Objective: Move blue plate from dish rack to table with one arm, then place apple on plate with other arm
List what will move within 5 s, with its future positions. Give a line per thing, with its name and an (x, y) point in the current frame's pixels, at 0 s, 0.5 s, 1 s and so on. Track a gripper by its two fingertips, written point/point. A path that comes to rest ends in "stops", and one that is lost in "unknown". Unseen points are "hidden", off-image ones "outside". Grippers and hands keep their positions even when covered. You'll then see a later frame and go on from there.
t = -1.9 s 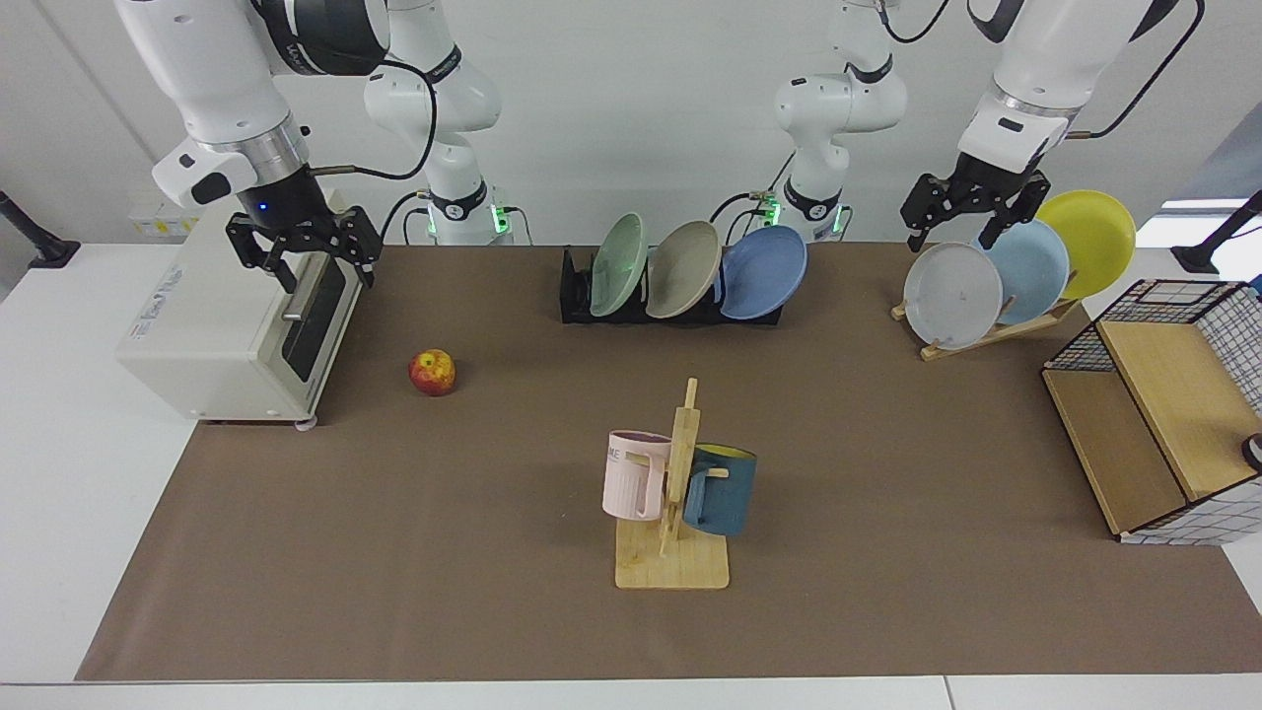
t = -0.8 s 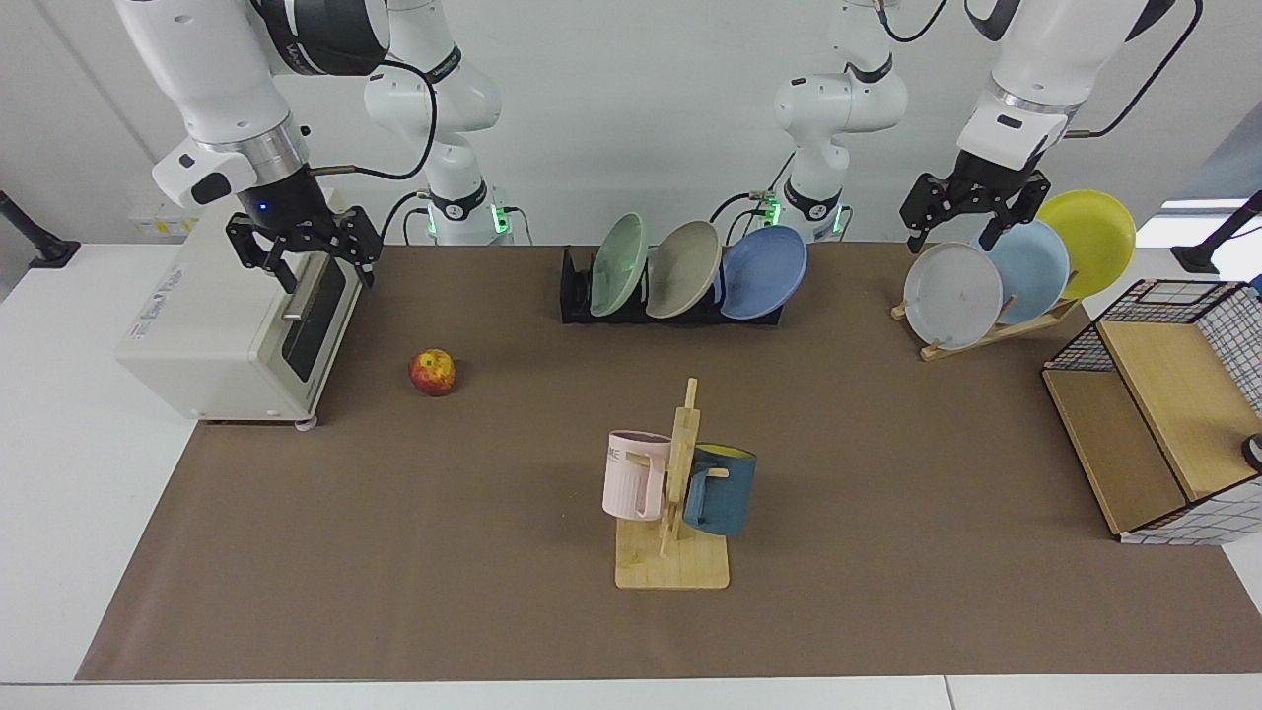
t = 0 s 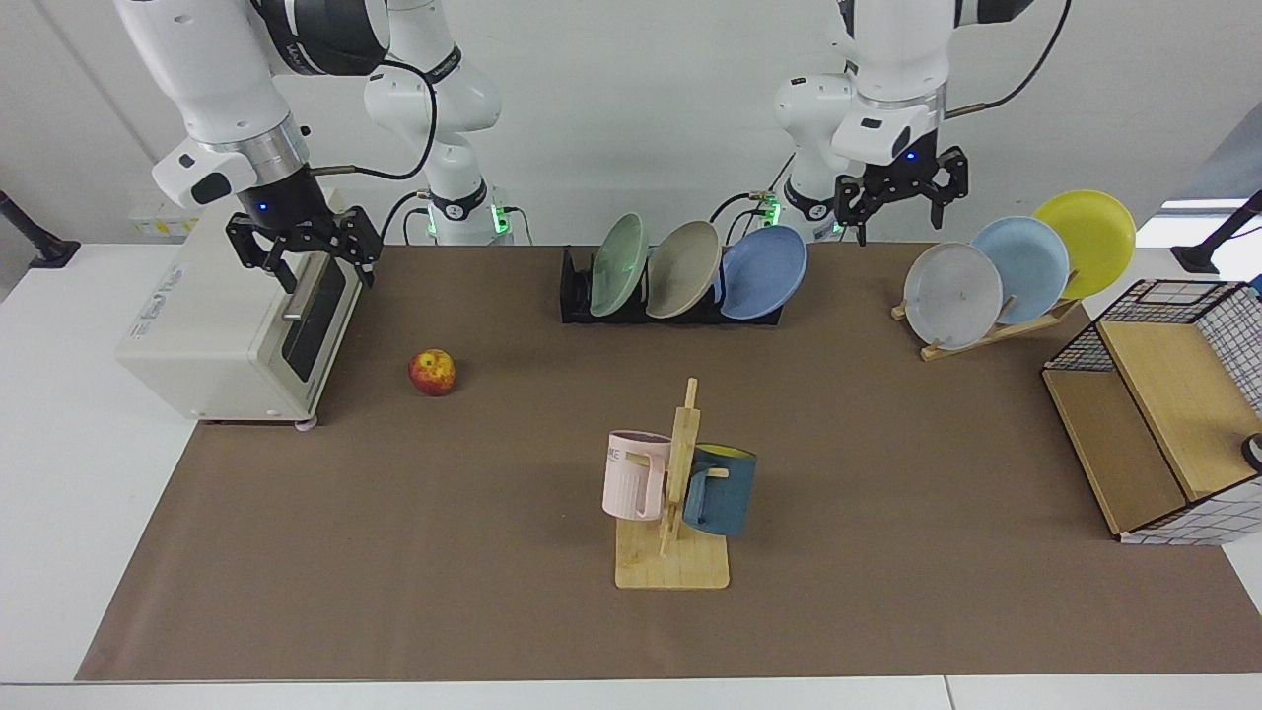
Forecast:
blue plate: (761, 272) (761, 272) (761, 272) (761, 272) (761, 272) (761, 276) (777, 279) (803, 290) (744, 323) (673, 369) (643, 387)
robot's left gripper: (865, 245)/(935, 229) (809, 249)/(863, 224) (803, 258)/(855, 235) (787, 273)/(836, 254) (780, 282)/(828, 268) (798, 282)/(813, 278) (817, 271)/(821, 270) (852, 260)/(856, 258) (796, 316)/(800, 315) (724, 375)/(727, 375) (693, 396)/(696, 396)
robot's right gripper: (297, 290)/(369, 286) (297, 290)/(369, 286) (297, 290)/(369, 286) (297, 290)/(369, 286) (297, 290)/(369, 286) (297, 290)/(369, 286) (297, 290)/(369, 286) (297, 290)/(369, 286) (306, 291)/(378, 286) (357, 335)/(418, 332) (402, 360)/(455, 359)

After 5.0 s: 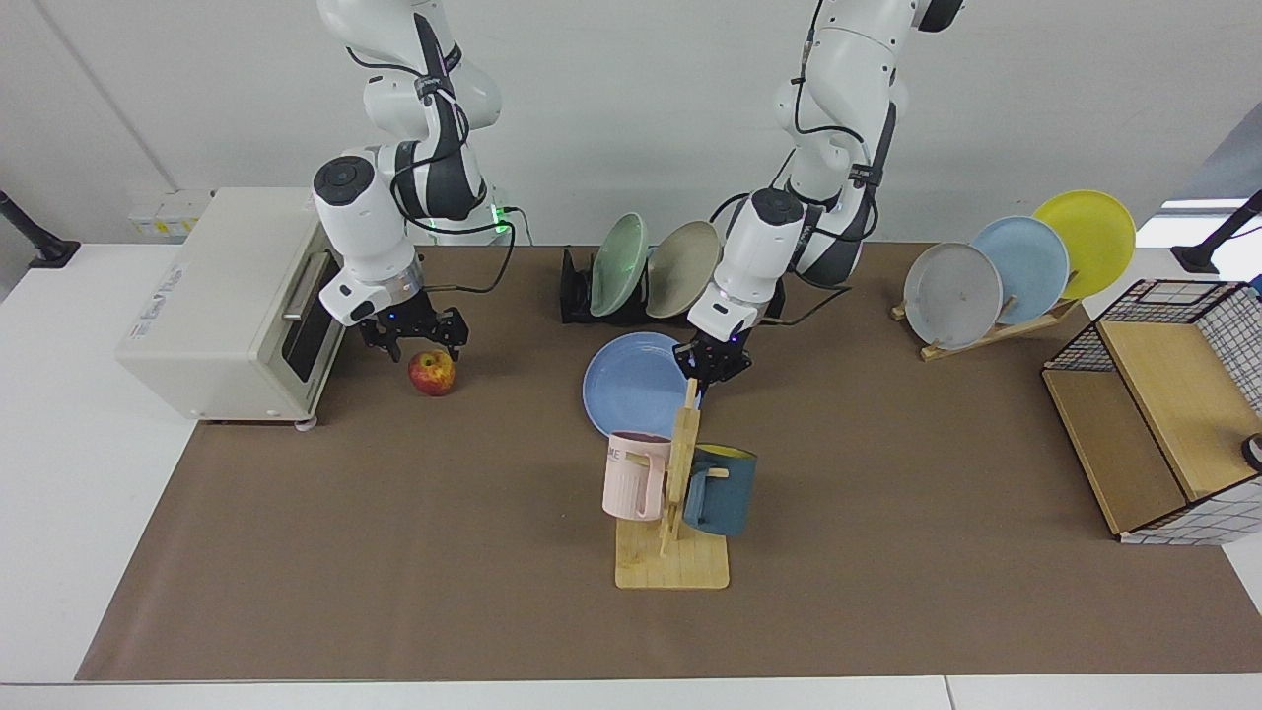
blue plate: (643, 387) (656, 395) (663, 399) stops
red apple: (432, 373) (432, 373) (432, 373) (419, 359) (479, 345) (582, 349) (648, 367) (660, 382) stops
robot's left gripper: (693, 396)/(696, 396) (702, 405)/(706, 405) (710, 412)/(733, 412) (763, 377)/(819, 371) (866, 301)/(930, 291) (929, 252)/(995, 248) (931, 251)/(998, 249) (929, 249)/(997, 248) (931, 249)/(998, 248) (931, 249)/(998, 248) (922, 242)/(987, 241)
robot's right gripper: (402, 360)/(455, 359) (407, 372)/(458, 372) (417, 384)/(456, 384) (405, 370)/(447, 370) (453, 355)/(497, 357) (575, 355)/(618, 362) (636, 372)/(677, 382) (644, 389)/(683, 399) (627, 382)/(678, 394) (576, 373)/(636, 381) (412, 393)/(481, 391)

